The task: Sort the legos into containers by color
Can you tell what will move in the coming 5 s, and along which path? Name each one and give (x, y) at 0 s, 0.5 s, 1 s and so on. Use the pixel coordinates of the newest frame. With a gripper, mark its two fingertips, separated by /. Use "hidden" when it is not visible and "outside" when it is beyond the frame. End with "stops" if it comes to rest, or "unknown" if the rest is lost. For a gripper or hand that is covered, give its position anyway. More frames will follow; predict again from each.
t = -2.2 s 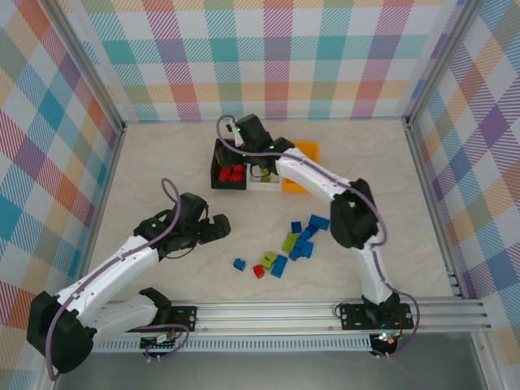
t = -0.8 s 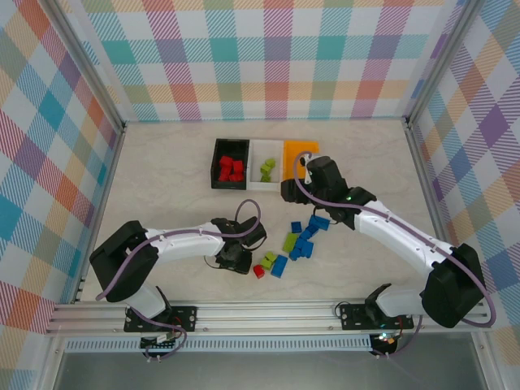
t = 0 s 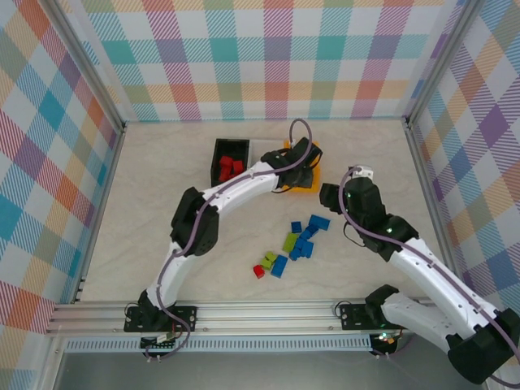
small blue brick: (295, 253) (295, 253) (295, 253) hidden (300, 251) (295, 246) (290, 241) (290, 241) (290, 241) hidden hidden
long green brick: (290, 241) (290, 241) (290, 241) (290, 241) (285, 234) (284, 233) (284, 232) (284, 232) (284, 232) hidden hidden
robot's left gripper: (296, 176)/(305, 178) (298, 169)/(317, 170) (260, 187)/(289, 186) (229, 227)/(258, 226) (230, 226)/(259, 224) (230, 226)/(259, 224) (230, 226)/(259, 224) (230, 226)/(258, 225) (234, 228)/(263, 230) (267, 224)/(291, 233) (285, 235)/(300, 245)
robot's right gripper: (327, 187)/(347, 191) (329, 195)/(350, 199) (307, 227)/(326, 229) (294, 257)/(315, 258) (289, 246)/(308, 247) (298, 250)/(315, 251) (302, 250)/(312, 250) (302, 195)/(311, 196) (291, 166)/(301, 168) (300, 164)/(317, 168) (325, 194)/(343, 199)

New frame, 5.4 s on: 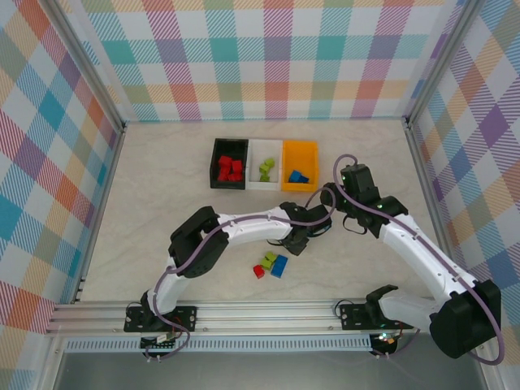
robot's left gripper: (284, 238)/(292, 245) (288, 230)/(293, 234) (297, 167)/(303, 169) (299, 164)/(314, 167) (272, 177)/(301, 178) (236, 215)/(265, 216) (229, 216)/(259, 216) (229, 215)/(258, 215) (230, 218)/(260, 220) (236, 224)/(265, 228) (259, 247)/(276, 256)
robot's right gripper: (327, 192)/(345, 198) (329, 191)/(348, 197) (342, 188)/(360, 195) (337, 191)/(357, 198) (307, 225)/(326, 228) (292, 217)/(308, 215) (287, 220)/(303, 217) (292, 222)/(300, 220) (298, 177)/(306, 177) (292, 159)/(305, 160) (298, 163)/(316, 166)

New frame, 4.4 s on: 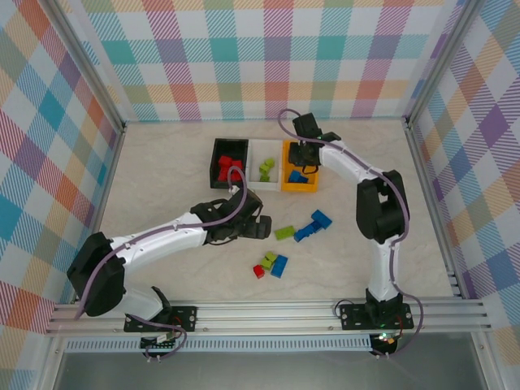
small green brick: (271, 256) hidden hidden hidden hidden hidden hidden (269, 173) stops
robot's left gripper: (235, 222)/(264, 226) (255, 242)/(275, 251) (262, 253)/(274, 261) (266, 255)/(273, 260) (256, 196)/(265, 197) (264, 164)/(273, 164) (249, 169)/(277, 167) (217, 198)/(247, 194) (210, 206)/(240, 202) stops
robot's right gripper: (294, 157)/(303, 158) (296, 161)/(313, 162) (302, 175)/(319, 177) (303, 171)/(320, 173) (306, 173)/(324, 176) (306, 186)/(324, 189) (267, 235)/(283, 229) (264, 267)/(273, 259) (258, 263)/(265, 255) (263, 267)/(272, 258) (265, 260)/(268, 257)

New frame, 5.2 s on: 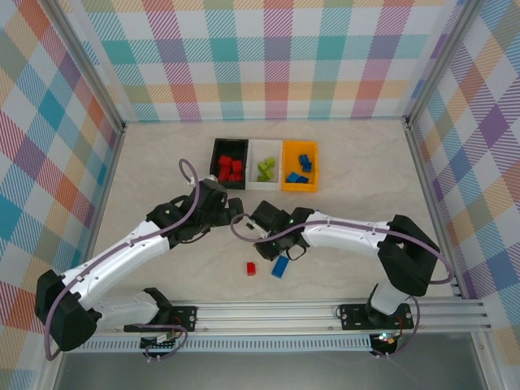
small red brick: (251, 268) (251, 268) (251, 268) hidden hidden hidden hidden hidden hidden (227, 159) (227, 159)
long green brick: hidden hidden (284, 232) (284, 232) (284, 232) (284, 232) (284, 232) (285, 234) (286, 242) (287, 250) (287, 251)
small blue brick: hidden hidden (299, 236) (299, 236) (299, 236) (299, 236) (299, 236) (299, 237) (302, 244) (304, 250) (304, 260)
robot's left gripper: (205, 212)/(236, 207) (200, 220)/(230, 216) (223, 240)/(247, 241) (241, 268)/(256, 274) (246, 267)/(253, 269) (227, 204)/(233, 203) (226, 155)/(232, 154) (216, 158)/(236, 153) (224, 182)/(251, 176) (219, 207)/(248, 202) (217, 210)/(246, 205)
robot's right gripper: (264, 250)/(268, 247) (257, 174)/(262, 172) (260, 169)/(276, 167) (278, 183)/(294, 181) (280, 180)/(296, 178) (282, 182)/(299, 180) (288, 191)/(305, 189) (273, 216)/(290, 212) (275, 232)/(292, 227) (280, 249)/(298, 242) (278, 255)/(296, 253)

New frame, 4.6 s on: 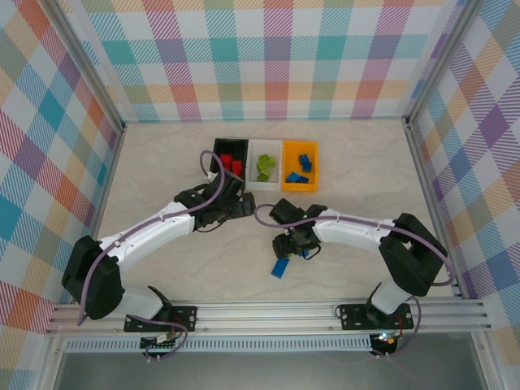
long green brick: (287, 250) (287, 252) (287, 253) (285, 250) hidden hidden (272, 164) (272, 164) (272, 164) hidden hidden
small blue brick: (304, 253) (303, 262) (303, 269) stops
robot's left gripper: (219, 209)/(248, 204) (217, 210)/(246, 205) (214, 212)/(243, 207) (213, 212)/(242, 207) (207, 212)/(237, 207) (210, 221)/(239, 217) (253, 249)/(276, 259) (268, 269)/(281, 278) (268, 269)/(276, 276) (276, 197)/(285, 199) (296, 165)/(306, 166)
robot's right gripper: (282, 252)/(300, 246) (278, 255)/(295, 253) (279, 253)/(294, 251) (280, 252)/(289, 250) (277, 212)/(286, 211) (260, 161)/(272, 161) (274, 166)/(294, 166) (301, 188)/(321, 190) (305, 190)/(326, 192) (317, 197)/(338, 201) (316, 211)/(337, 214)

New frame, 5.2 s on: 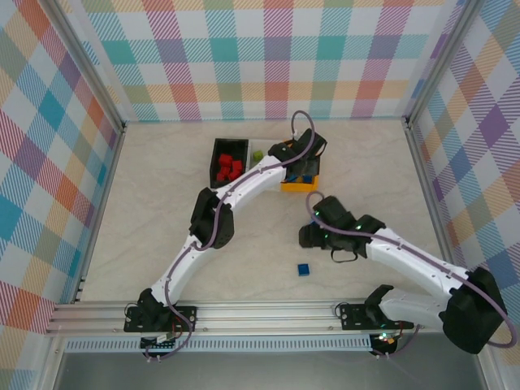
small blue brick: (303, 269) hidden hidden hidden hidden (293, 171) (293, 171) (293, 171) hidden hidden hidden
robot's left gripper: (294, 164)/(311, 165) (276, 156)/(307, 156) (231, 213)/(261, 213) (217, 231)/(246, 230) (240, 234)/(267, 237) (294, 228)/(313, 235) (297, 233)/(312, 239) (298, 231)/(306, 235) (288, 212)/(296, 215) (300, 157)/(308, 158) (285, 170)/(309, 172)
robot's right gripper: (304, 238)/(324, 239) (295, 273)/(314, 270) (295, 268)/(304, 267) (288, 196)/(297, 196) (287, 168)/(303, 169) (306, 169)/(325, 172) (316, 181)/(335, 184) (317, 179)/(336, 183) (318, 182)/(337, 186) (322, 188)/(342, 193) (314, 221)/(334, 225)

